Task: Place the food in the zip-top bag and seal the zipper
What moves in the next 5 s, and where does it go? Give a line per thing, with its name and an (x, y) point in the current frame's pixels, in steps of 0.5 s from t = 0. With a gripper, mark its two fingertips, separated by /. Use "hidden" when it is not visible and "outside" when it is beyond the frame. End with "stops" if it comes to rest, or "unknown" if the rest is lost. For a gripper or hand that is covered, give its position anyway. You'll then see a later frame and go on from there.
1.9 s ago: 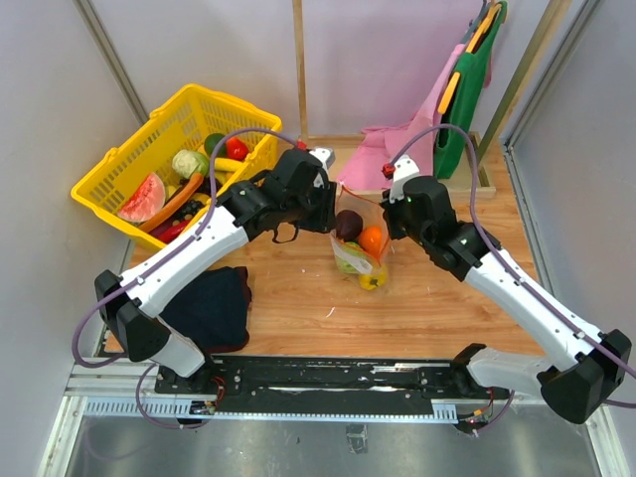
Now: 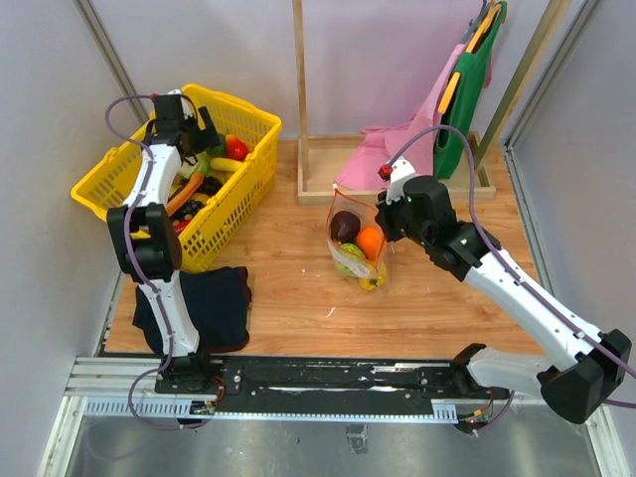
dark green avocado: (216, 145) (216, 146) (218, 147) (215, 148) (208, 150) (207, 163) (210, 183) (213, 183) (209, 183) (198, 154) (206, 139)
robot's left gripper: (189, 152)/(217, 140) (204, 146)/(227, 138) (209, 145)/(227, 139) (207, 145)/(225, 139) (193, 141)/(212, 134) (192, 162)/(211, 153) (201, 188)/(219, 180) (205, 197)/(227, 187) (206, 191)/(221, 184) (189, 164)/(206, 156) (195, 152)/(212, 145)

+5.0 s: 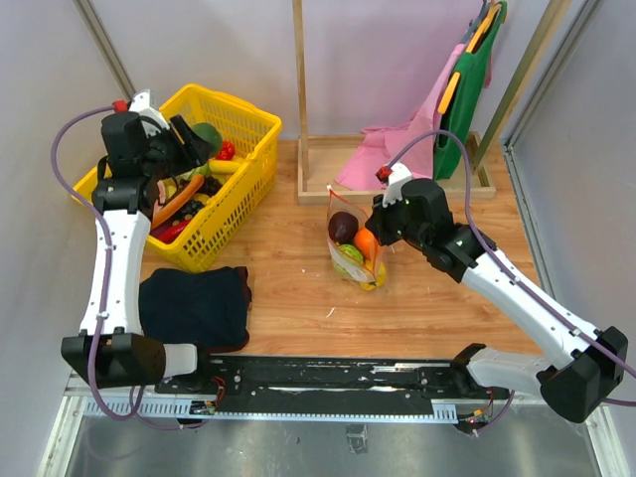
clear zip-top bag with orange zipper: (357, 240) (355, 241) (356, 246) stops
dark green avocado: (206, 139) (276, 167) (309, 199) (341, 231) hidden hidden hidden hidden hidden hidden hidden
dark purple round fruit: (343, 227) (342, 228) (340, 237) (338, 246) hidden (337, 246) stops
bumpy light green fruit: (349, 259) (348, 260) (351, 266) (355, 271) stops
robot's left gripper: (196, 152)/(213, 146) (264, 176)/(279, 176) (314, 216)/(327, 217) (332, 237)/(347, 237) (350, 260)/(368, 263) (347, 257)/(374, 263) (314, 227)/(345, 232) (241, 188)/(278, 185) (199, 160)/(233, 147) (200, 150)/(229, 136) (209, 149)/(233, 138)

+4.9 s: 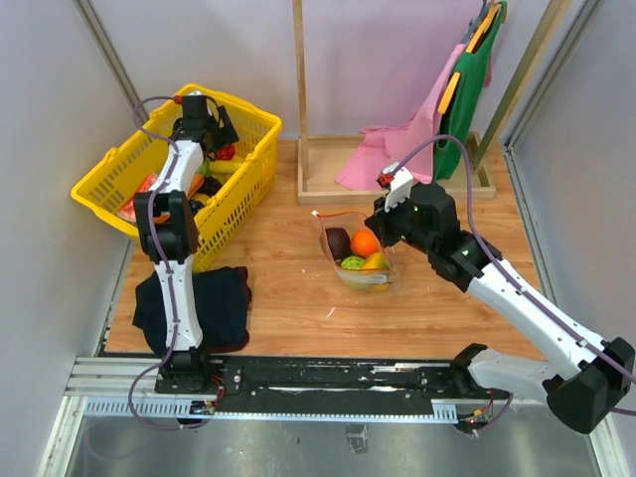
small red bell pepper: (225, 150) (223, 149) (216, 141) (215, 146) (232, 165) (276, 199) (315, 236) (330, 249) (335, 255) (338, 264) (341, 263)
robot's left gripper: (208, 149)/(233, 137) (215, 153)/(233, 144) (208, 142)/(227, 133) (204, 144)/(224, 135) (225, 154)/(248, 148) (272, 188)/(293, 187) (320, 233)/(339, 238) (331, 245)/(351, 247) (329, 240)/(356, 240) (322, 233)/(352, 233) (286, 221)/(315, 225)

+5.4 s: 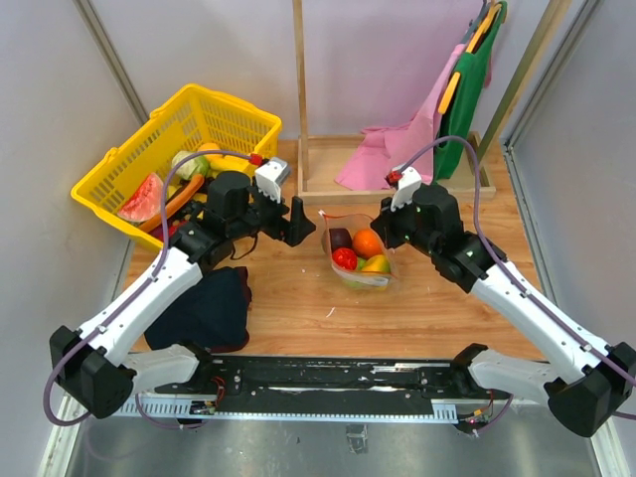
clear zip-top bag with orange zipper: (359, 251) (362, 250) (362, 250) (359, 253) (347, 257) (340, 259) (339, 261) (342, 263) (348, 266) (353, 269) (356, 268)
small red bell pepper: (344, 259) (347, 255) (348, 255) (349, 255) (341, 258) (336, 258) (337, 256) (342, 255) (349, 255) (356, 255) (358, 256)
dark purple round fruit: (337, 242) (339, 241) (339, 242) (328, 248) (316, 254) (309, 258) (308, 259) (312, 263) (321, 269) (330, 275) (333, 276)
orange fruit: (367, 243) (369, 241) (369, 241) (360, 244) (345, 246) (337, 247) (336, 247) (339, 249) (345, 252) (351, 256) (353, 256)
bumpy light green fruit: (355, 271) (357, 271) (357, 271) (353, 273) (344, 277) (339, 280) (338, 281) (343, 282) (353, 283) (363, 284) (366, 284)
robot's left gripper: (289, 210)/(315, 225) (309, 205)/(324, 229) (333, 214)/(335, 228) (326, 226)/(326, 226) (310, 236)/(310, 237) (305, 240)/(305, 240) (304, 241)/(304, 241) (301, 239)/(301, 239) (298, 249)/(299, 250) (298, 246)/(310, 262) (308, 250)/(314, 261)
robot's right gripper: (372, 223)/(372, 223) (379, 220)/(379, 220) (378, 221)/(378, 221) (378, 221)/(378, 221) (373, 238)/(388, 227) (378, 275)/(398, 246) (376, 281)/(391, 256) (385, 259)/(385, 259) (395, 249)/(395, 249) (397, 251)/(397, 251) (399, 253)/(399, 253)

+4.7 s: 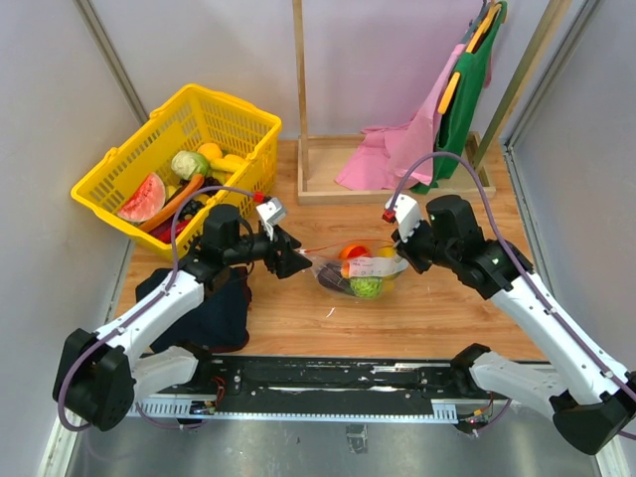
clear zip-top bag with orange zipper: (355, 269) (357, 267) (354, 267) (351, 271) (350, 274) (350, 275) (350, 275) (348, 283) stops
small red bell pepper: (358, 255) (358, 256) (356, 256) (351, 260) hidden hidden hidden (344, 281) stops
dark purple round fruit: (333, 276) (333, 276) (329, 275) (322, 272) (315, 270) (315, 272) (315, 273) (313, 284) (311, 288) stops
orange fruit: (353, 256) (353, 256) (350, 256) (345, 259) hidden hidden hidden hidden hidden hidden (336, 276)
bumpy light green fruit: (366, 284) (366, 284) (362, 285) (354, 286) (345, 288) (345, 289) (346, 290) (344, 298) (341, 303) stops
yellow-green mango: (386, 259) (386, 259) (384, 261) (379, 267) (374, 273) (373, 274) (373, 274) (373, 280) stops
robot's left gripper: (301, 246)/(312, 262) (313, 253)/(314, 256) (313, 248)/(313, 248) (309, 246)/(309, 246) (308, 245)/(308, 245) (308, 245)/(308, 245) (306, 244)/(309, 247) (309, 251)/(312, 263) (312, 262)/(312, 262) stops
robot's right gripper: (398, 252)/(398, 252) (400, 253)/(400, 253) (405, 251)/(408, 248) (366, 255)/(380, 230) (311, 272)/(320, 240) (318, 262)/(323, 246) (328, 258)/(328, 258) (327, 267)/(327, 267) (325, 271)/(325, 270) (316, 271)/(318, 260) (308, 263)/(311, 251)

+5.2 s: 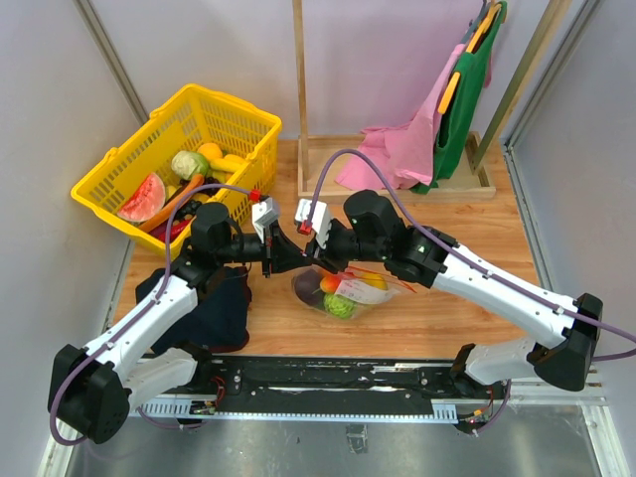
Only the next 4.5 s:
clear zip-top bag with orange zipper: (347, 288) (346, 288) (345, 286) (340, 278) (334, 269) (331, 265) (340, 256) (356, 240) (365, 242) (369, 243)
dark green avocado: hidden hidden hidden (319, 292) (315, 286) (314, 286) (317, 277) (322, 252) (330, 237) (334, 237)
small red bell pepper: (342, 283) (339, 281) (337, 279) (336, 269) (330, 260) (327, 256) (338, 247) (360, 232) (373, 235) (376, 236)
dark purple round fruit: (309, 287) (309, 285) (309, 283) (304, 277) (299, 271) (298, 271) (308, 258) (330, 227) (346, 220) (352, 220)
orange fruit: (336, 276) (335, 276) (333, 274) (329, 266) (325, 259) (323, 256) (332, 246) (346, 229) hidden hidden
bumpy light green fruit: (340, 303) (339, 303) (338, 301) (336, 294) (332, 286) (332, 282) (336, 271) (345, 247) (355, 239) (359, 239)
yellow bell pepper: hidden hidden hidden (352, 298) (349, 293) (350, 288) (350, 284) (346, 274) (345, 267) (347, 267)
yellow-green mango: (372, 284) (372, 286) (370, 286) (366, 277) (362, 268) (358, 265) (363, 259) (372, 254) (378, 257) (381, 259)
robot's left gripper: (312, 261)/(312, 261) (311, 260)/(311, 260) (311, 256)/(311, 256) (304, 244)/(304, 244) (295, 234)/(295, 234) (290, 231)/(290, 231) (289, 230)/(291, 231) (274, 222)/(294, 232) (272, 219)/(295, 231) (242, 204)/(271, 215)
robot's right gripper: (304, 259)/(307, 248) (307, 254)/(307, 253) (319, 255)/(320, 254) (341, 255)/(341, 254) (368, 252)/(368, 251) (392, 245)/(393, 244) (398, 242)/(399, 241) (413, 242)/(415, 241) (423, 277)/(427, 277) (431, 255)/(469, 258)

